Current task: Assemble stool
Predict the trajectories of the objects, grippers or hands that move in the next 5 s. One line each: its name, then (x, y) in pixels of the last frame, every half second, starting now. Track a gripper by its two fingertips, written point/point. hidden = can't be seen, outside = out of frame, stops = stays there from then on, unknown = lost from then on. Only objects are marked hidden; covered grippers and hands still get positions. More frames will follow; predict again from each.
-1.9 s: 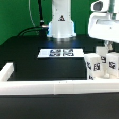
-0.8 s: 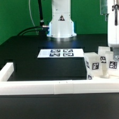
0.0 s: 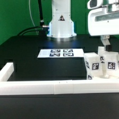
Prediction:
white stool leg: (112, 65) (112, 65) (112, 65) (112, 65) (112, 65) (112, 64) (111, 64) (111, 64) (112, 65) (116, 65) (116, 66)
white round stool seat with legs: (103, 70) (103, 70) (103, 70) (103, 70) (103, 70) (102, 69) (101, 68) (102, 68) (103, 69) stops
gripper: (111, 51)/outside (106, 50)/outside (104, 52)/outside (115, 50)/outside (109, 58)/outside (112, 61)/(118, 59) (109, 60)/outside (106, 60)/(118, 62) (107, 60)/(118, 62) (114, 60)/(117, 63) (117, 60)/(115, 63)

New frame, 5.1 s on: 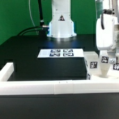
white stool leg: (116, 66) (116, 66) (116, 66) (116, 66) (116, 66) (116, 66) (116, 66) (116, 66) (115, 65) (113, 65) (112, 65)
white round stool seat with legs: (103, 70) (103, 70) (103, 70) (103, 70) (103, 70) (103, 70) (103, 70) (103, 70) (103, 69) (103, 68) (102, 66)
gripper: (117, 60)/(114, 63) (118, 60)/(115, 62) outside (113, 54)/outside (105, 52)/outside (111, 50)/outside (117, 49)/outside (114, 57)/outside (116, 61)/outside (116, 60)/outside (109, 59)/outside

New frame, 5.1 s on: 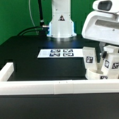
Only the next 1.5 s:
white stool leg: (111, 65) (108, 66) (105, 67) (103, 68)
white round stool seat with legs: (102, 66) (103, 67) (103, 67) (103, 68)
gripper: (107, 58)/outside (98, 58)/(112, 63) (95, 56)/(114, 63) (89, 43)/(110, 47)

